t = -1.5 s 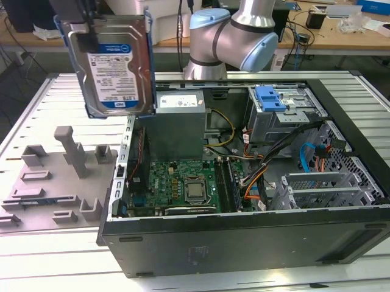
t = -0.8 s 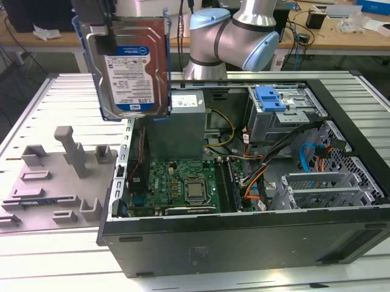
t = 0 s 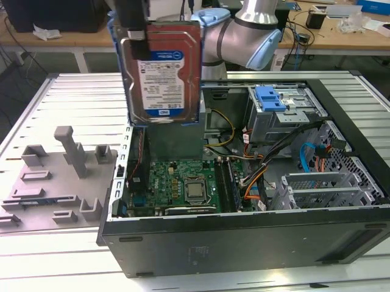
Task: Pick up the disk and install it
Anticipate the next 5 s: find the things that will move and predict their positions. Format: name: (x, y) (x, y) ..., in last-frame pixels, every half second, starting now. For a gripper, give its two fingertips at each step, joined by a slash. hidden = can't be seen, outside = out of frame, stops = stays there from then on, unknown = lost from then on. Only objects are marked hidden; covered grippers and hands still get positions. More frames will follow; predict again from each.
hard disk in blue caddy: (160, 74) (182, 79) (204, 84) (227, 89) (239, 91) (244, 92) (248, 93) (249, 93) (250, 95) (255, 97) (263, 99)
gripper: (150, 53)/(149, 61) (170, 56)/(170, 65) (197, 61)/(199, 70) (215, 64)/(219, 74) (231, 67)/(236, 77) (232, 67)/(237, 77) (232, 67)/(237, 77) (232, 67)/(237, 77) (233, 68)/(237, 79) (237, 70)/(242, 81) (247, 72)/(253, 84)

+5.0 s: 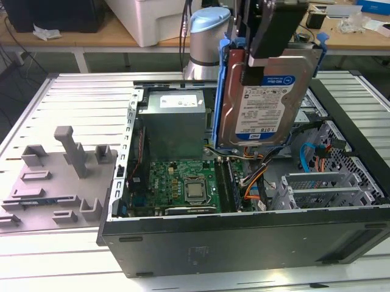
hard disk in blue caddy: (263, 99) (278, 102) (294, 104) (311, 108) (326, 111) (341, 114) (346, 116) (351, 117) (355, 119) (358, 121) (358, 122)
gripper: (247, 72)/(253, 84) (261, 74)/(268, 86) (279, 76)/(287, 89) (295, 79)/(304, 92) (311, 81)/(321, 95) (329, 85)/(341, 99) (336, 86)/(348, 100) (341, 88)/(353, 102) (344, 89)/(356, 103) (348, 91)/(359, 105) (347, 93)/(358, 107)

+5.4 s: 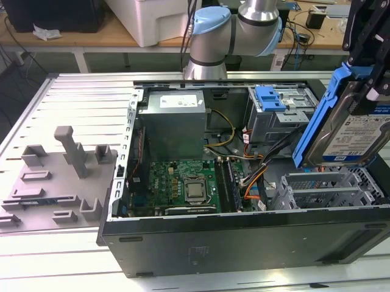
hard disk in blue caddy: (358, 123) (357, 124) (357, 124) (357, 125) (356, 126) (356, 128) (355, 130) (355, 132) (355, 134) (355, 137) (354, 138)
gripper: (346, 94)/(357, 109) (346, 95)/(357, 109) (346, 95)/(357, 109) (345, 95)/(357, 110) (344, 96)/(356, 111) (344, 98)/(355, 113) (344, 101)/(355, 116) (344, 104)/(356, 119) (344, 107)/(356, 122) (343, 109)/(354, 124) (342, 111)/(353, 126)

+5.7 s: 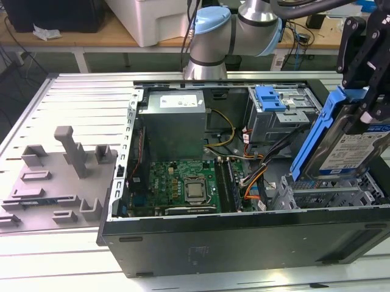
hard disk in blue caddy: (353, 140) (352, 142) (351, 143) (351, 144) (351, 144) (351, 144) (350, 144) (350, 144) (349, 145) stops
gripper: (341, 113)/(352, 128) (340, 115)/(351, 129) (340, 115)/(350, 130) (339, 116)/(350, 131) (339, 116)/(350, 131) (339, 116)/(349, 131) (338, 116)/(349, 131) (338, 117)/(348, 132) (337, 119)/(347, 133) stops

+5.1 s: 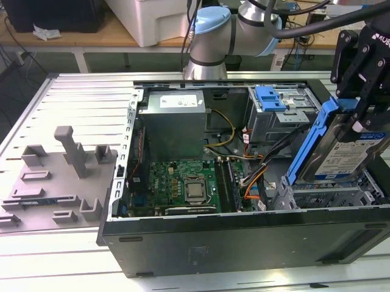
hard disk in blue caddy: (348, 148) (348, 148) (349, 148) (348, 149) (347, 150) (346, 151) (346, 152) (345, 153) (344, 154) stops
gripper: (336, 121)/(346, 135) (336, 121)/(346, 136) (336, 121)/(346, 136) (336, 122)/(346, 137) (335, 123)/(345, 138) (335, 124)/(344, 139) (334, 125)/(344, 140) (333, 127)/(343, 141) (333, 128)/(342, 142) stops

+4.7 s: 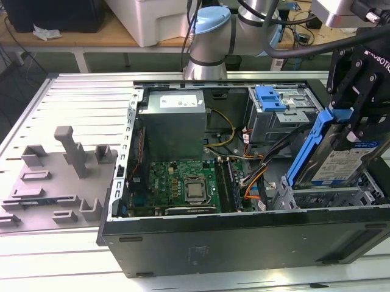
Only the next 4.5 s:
hard disk in blue caddy: (344, 155) (343, 156) (343, 157) (342, 158) (341, 160) (341, 161) (340, 162) (339, 164) stops
gripper: (332, 129)/(341, 144) (331, 130)/(341, 145) (331, 131)/(340, 146) (330, 132)/(339, 147) (330, 133)/(339, 148) (329, 134)/(338, 149) (328, 136)/(337, 150) (327, 137)/(336, 152) stops

